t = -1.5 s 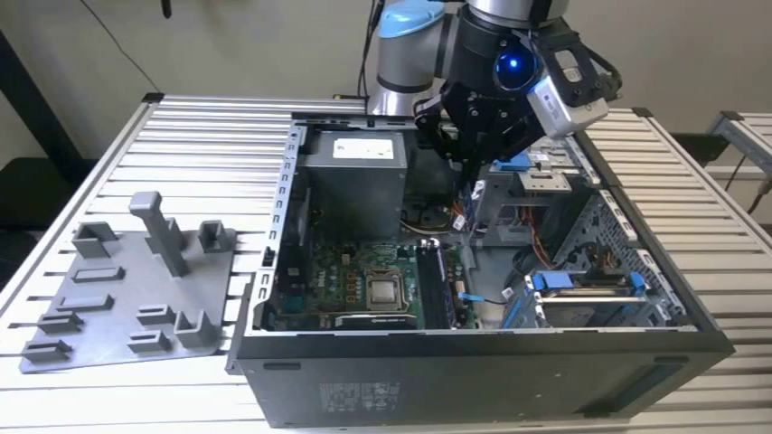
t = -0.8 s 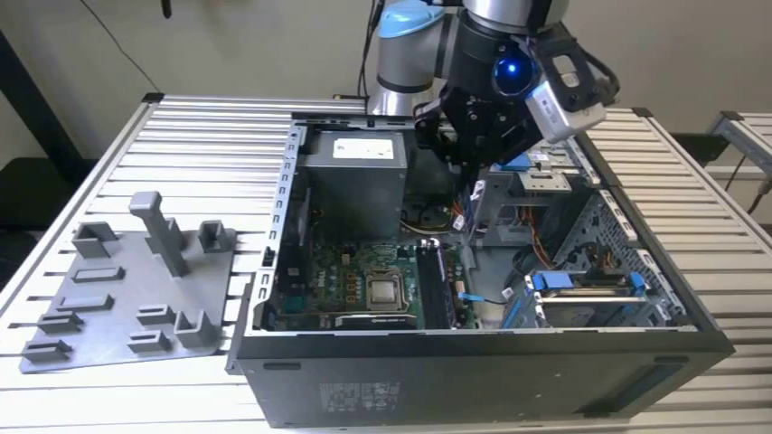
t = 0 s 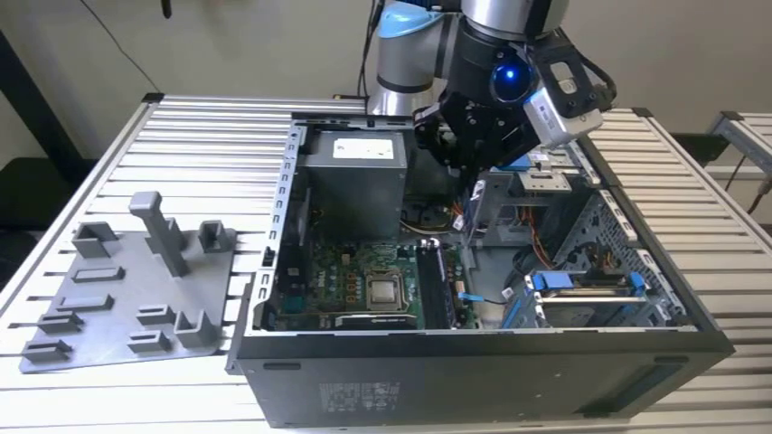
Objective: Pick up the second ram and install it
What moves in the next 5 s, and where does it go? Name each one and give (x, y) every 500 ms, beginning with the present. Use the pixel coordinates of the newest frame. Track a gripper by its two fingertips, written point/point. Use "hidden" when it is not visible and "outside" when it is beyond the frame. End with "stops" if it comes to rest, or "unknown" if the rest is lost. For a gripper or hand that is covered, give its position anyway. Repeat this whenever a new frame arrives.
RAM stick: (468, 217) (467, 220) (466, 224) (465, 227) (465, 231) (466, 235) (464, 239) (461, 243) (459, 245) (457, 248) (454, 250)
gripper: (465, 190)/(461, 190) (465, 192)/(461, 192) (463, 195)/(460, 195) (462, 199)/(459, 199) (464, 202)/(460, 202) (463, 206)/(459, 206) (461, 209)/(458, 210) (459, 213)/(456, 213) (457, 217)/(454, 217) (455, 220)/(451, 220) (451, 223)/(447, 223)

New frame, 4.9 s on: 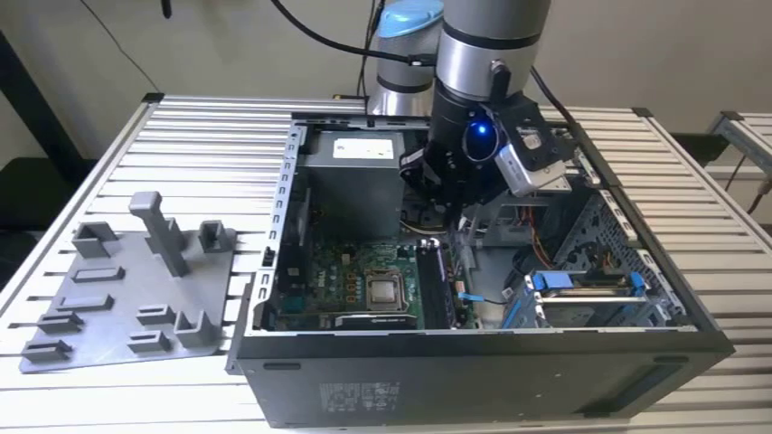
RAM stick: (455, 250) (452, 253) (449, 257) (447, 261) (445, 265) (444, 269) (443, 272) (441, 275) stops
gripper: (452, 222)/(449, 222) (448, 226)/(445, 226) (446, 230)/(443, 230) (445, 235)/(441, 235) (443, 240)/(440, 240) (442, 244)/(438, 244) (440, 246)/(436, 246) (438, 250)/(435, 250) stops

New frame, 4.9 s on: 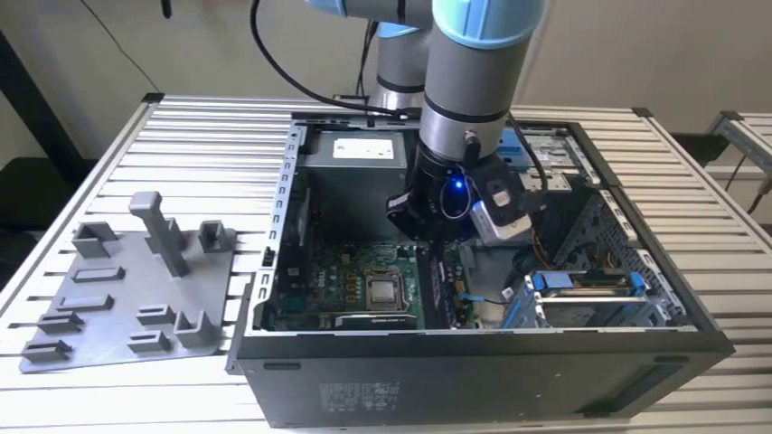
gripper: (437, 255)/(434, 255) (437, 257)/(433, 257) (436, 261)/(433, 261) (435, 264)/(432, 264) (434, 267)/(431, 267) (434, 269)/(431, 269) stops

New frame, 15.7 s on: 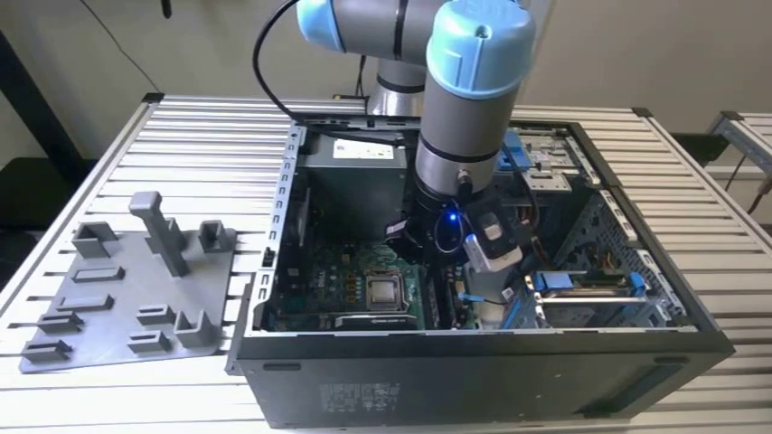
gripper: (434, 277)/(431, 277) (434, 277)/(431, 277) (434, 277)/(431, 277) (434, 278)/(431, 278) (434, 278)/(431, 278) (434, 279)/(430, 279) (433, 279)/(430, 279) (434, 279)/(430, 279) (437, 276)/(428, 276) (440, 266)/(430, 266) (441, 260)/(431, 260)

